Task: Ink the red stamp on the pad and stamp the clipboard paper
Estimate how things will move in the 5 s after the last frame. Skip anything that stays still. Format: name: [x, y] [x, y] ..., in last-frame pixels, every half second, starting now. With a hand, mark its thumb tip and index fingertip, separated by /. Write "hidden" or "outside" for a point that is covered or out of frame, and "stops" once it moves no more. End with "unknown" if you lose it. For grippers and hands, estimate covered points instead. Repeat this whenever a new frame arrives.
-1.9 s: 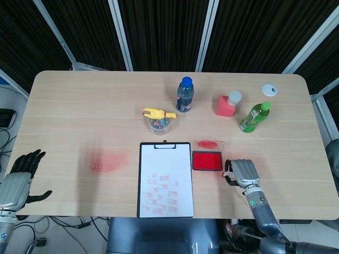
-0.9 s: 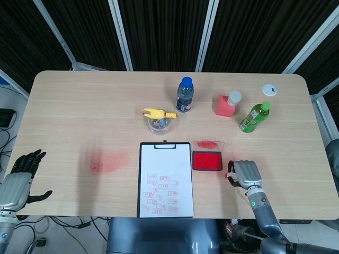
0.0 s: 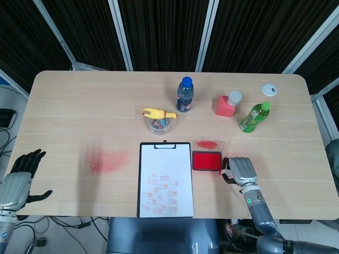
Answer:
small red and white stamp: [225, 172] [207, 168] [200, 162] [202, 161] [204, 161] [204, 162] [205, 162] [205, 162] [204, 162] [198, 165] [185, 172]
right robot hand: [224, 174]/[224, 168] [205, 171]/[205, 165] [198, 164]/[199, 158] [200, 163]/[201, 157] [202, 164]/[203, 158] [202, 164]/[203, 158] [202, 165]/[203, 158] [203, 165]/[204, 159] [202, 164]/[203, 158] [196, 167]/[197, 161] [184, 174]/[184, 168]

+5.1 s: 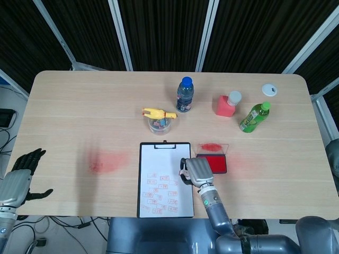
small red and white stamp: [183, 173] [180, 174] [179, 175] [178, 176] [178, 176] [179, 176] [178, 177] [177, 177] [177, 174] [197, 166] [218, 169]
right robot hand: [182, 175]/[182, 169] [179, 176]/[179, 170] [177, 178]/[177, 171] [176, 178]/[176, 172] [176, 178]/[176, 172] [176, 178]/[176, 172] [175, 179]/[175, 172] [174, 180]/[174, 173] [175, 176]/[174, 170] [195, 168]/[195, 161] [215, 171]/[217, 165]

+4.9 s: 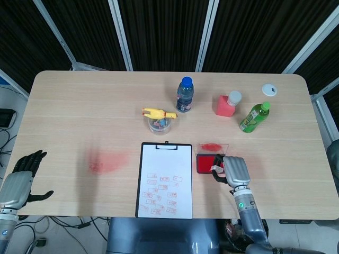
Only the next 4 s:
small red and white stamp: [216, 169] [229, 170] [238, 170] [241, 171] [242, 173] [244, 176] stops
right robot hand: [213, 171]/[215, 165] [226, 172]/[227, 166] [236, 172]/[238, 166] [239, 173]/[241, 167] [239, 173]/[242, 169] [238, 175]/[245, 174] [237, 176]/[241, 170] [235, 179]/[239, 162] [234, 181]/[238, 152]

